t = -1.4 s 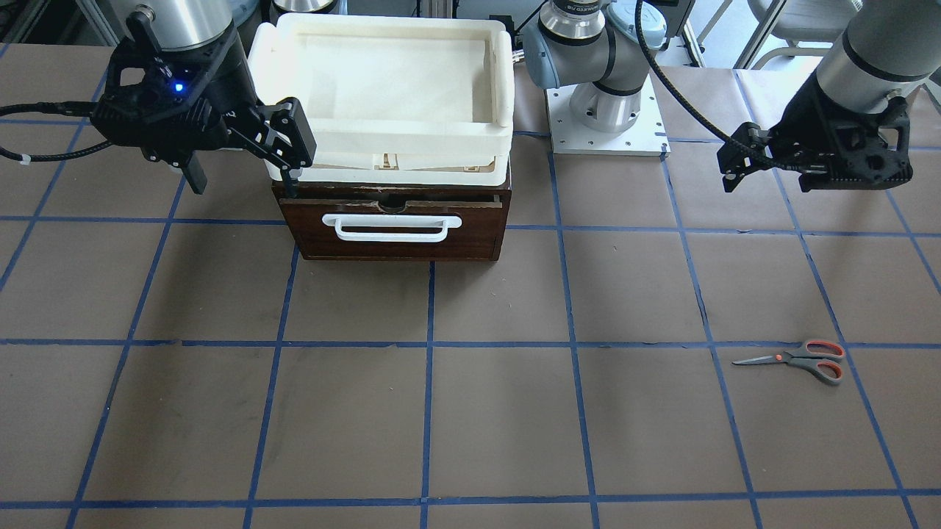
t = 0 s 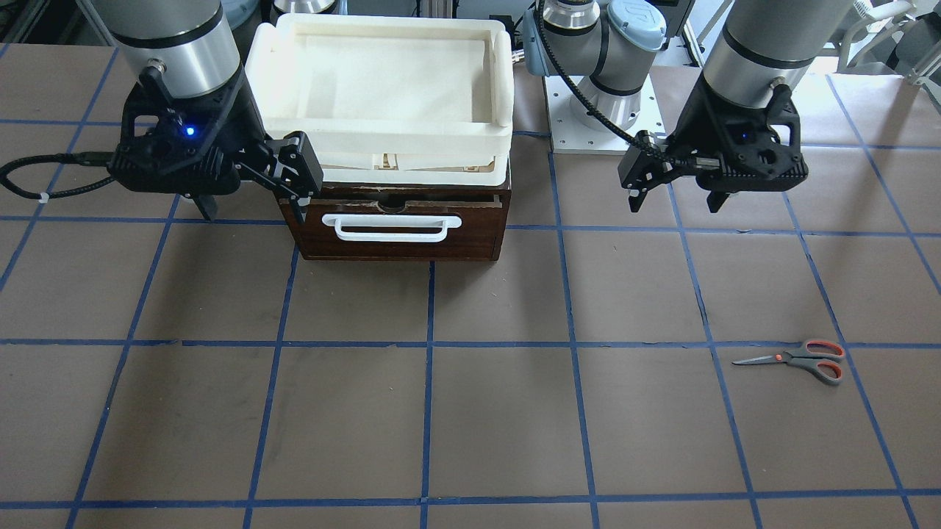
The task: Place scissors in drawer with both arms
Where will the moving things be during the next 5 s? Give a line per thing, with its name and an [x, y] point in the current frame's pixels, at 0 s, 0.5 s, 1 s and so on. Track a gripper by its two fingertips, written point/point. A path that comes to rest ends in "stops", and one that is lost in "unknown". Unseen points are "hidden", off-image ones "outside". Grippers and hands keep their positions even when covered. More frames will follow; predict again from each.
robot's left gripper: [685, 207]/[614, 205] [683, 197]/[612, 195] [803, 238]/[731, 222] [867, 294]/[806, 262] [854, 354]/[811, 309] [829, 382]/[809, 336] [807, 375]/[792, 332] [805, 373]/[792, 337] [805, 372]/[793, 340] [800, 374]/[788, 343] [796, 374]/[784, 346]
robot's right gripper: [317, 243]/[238, 242] [359, 245]/[293, 267] [391, 234]/[337, 266] [415, 226]/[373, 268] [401, 223]/[380, 278] [385, 229]/[382, 285] [384, 228]/[383, 283] [383, 232]/[382, 285] [381, 238]/[381, 288] [382, 249]/[382, 285] [384, 261]/[383, 298]

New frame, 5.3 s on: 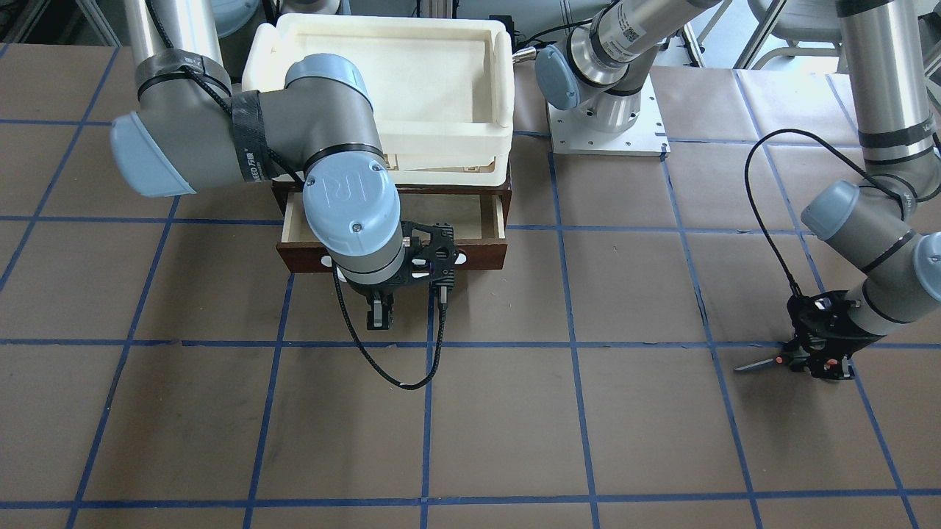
grey and orange scissors: [801, 359] [811, 356] [821, 354] [826, 343] [812, 298] [798, 254] [785, 236] [772, 219] [761, 210] [750, 209] [739, 209]
wooden drawer with white handle: [393, 215] [392, 221] [392, 227] [391, 232] [391, 232] [391, 232] [391, 232] [391, 232] [391, 235] [391, 239] [391, 244]
robot's left gripper: [794, 372]/[785, 348] [794, 368]/[788, 351] [806, 365]/[800, 348] [829, 360]/[822, 342] [813, 326]/[808, 306] [779, 256]/[777, 236] [760, 225]/[759, 205] [758, 221]/[757, 201] [743, 220]/[743, 200] [728, 218]/[729, 198] [725, 218]/[726, 198]
robot's right gripper: [385, 272]/[384, 309] [378, 293]/[377, 331] [377, 307]/[376, 344] [377, 310]/[376, 346] [374, 295]/[373, 331] [373, 294]/[373, 329] [373, 294]/[373, 329] [373, 288]/[373, 323] [373, 289]/[373, 324] [374, 297]/[375, 331] [376, 313]/[377, 341]

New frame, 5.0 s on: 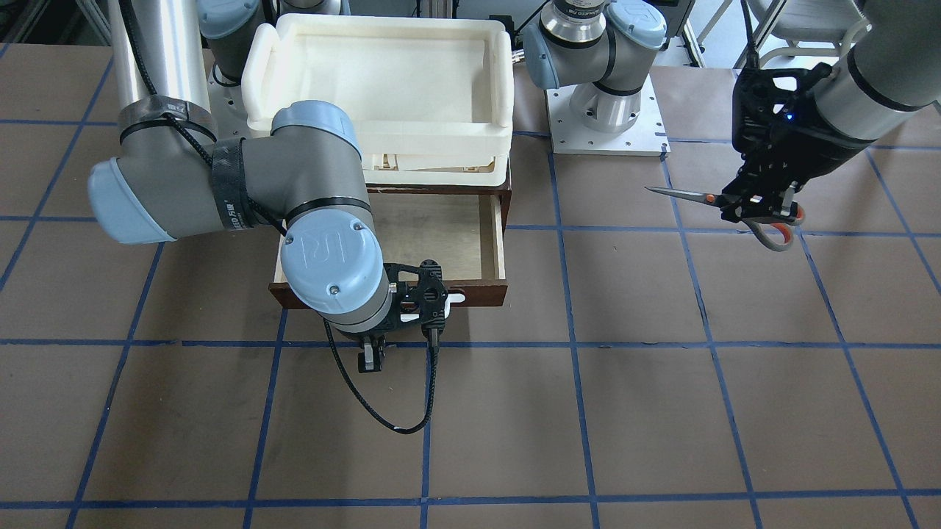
grey and orange scissors: [740, 209] [737, 208] [734, 208] [731, 207] [691, 206] [620, 212] [543, 220] [500, 226] [463, 236] [435, 251] [417, 259]
wooden drawer with white handle: [391, 244] [390, 253] [389, 261] [388, 270] stops
robot's left gripper: [725, 218]/[726, 198] [725, 217]/[725, 197] [725, 217]/[724, 196] [719, 217]/[719, 197] [679, 214]/[679, 194] [613, 212]/[612, 191] [539, 226]/[535, 206] [491, 235]/[487, 215] [461, 245]/[458, 225] [430, 259]/[427, 240] [415, 266]/[413, 247]
robot's right gripper: [376, 312]/[377, 341] [373, 334]/[373, 363] [370, 344]/[370, 372] [372, 348]/[371, 379] [363, 305]/[353, 370] [340, 226]/[299, 288] [343, 185]/[269, 221] [323, 177]/[239, 188] [287, 181]/[201, 183] stops

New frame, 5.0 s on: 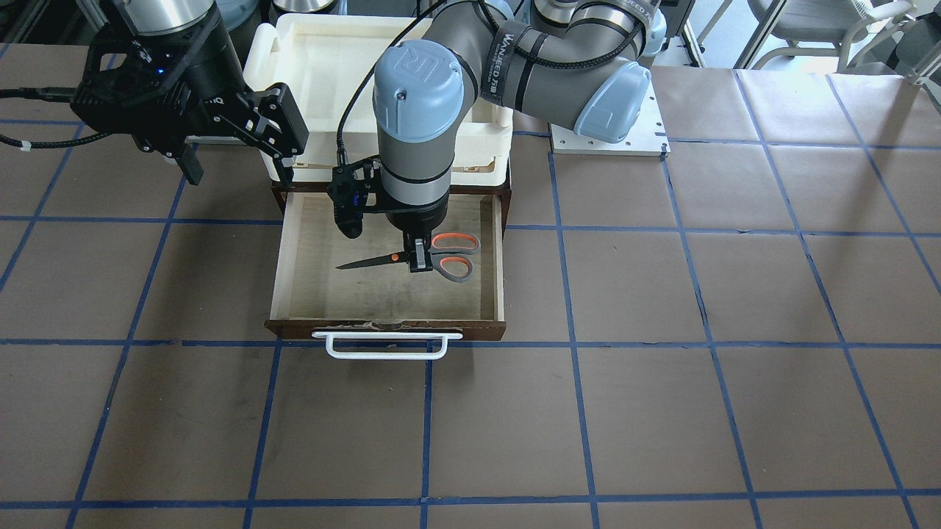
grey and orange scissors: [418, 259] [415, 265] [413, 272] stops
robot's left gripper: [415, 266]/[413, 247] [410, 278]/[408, 260] [408, 279]/[406, 262] [409, 275]/[407, 255] [418, 265]/[412, 227] [474, 234]/[455, 193] [572, 177]/[534, 140] [661, 146]/[597, 126] [718, 168]/[637, 161] [718, 173]/[638, 169] [712, 177]/[634, 176]

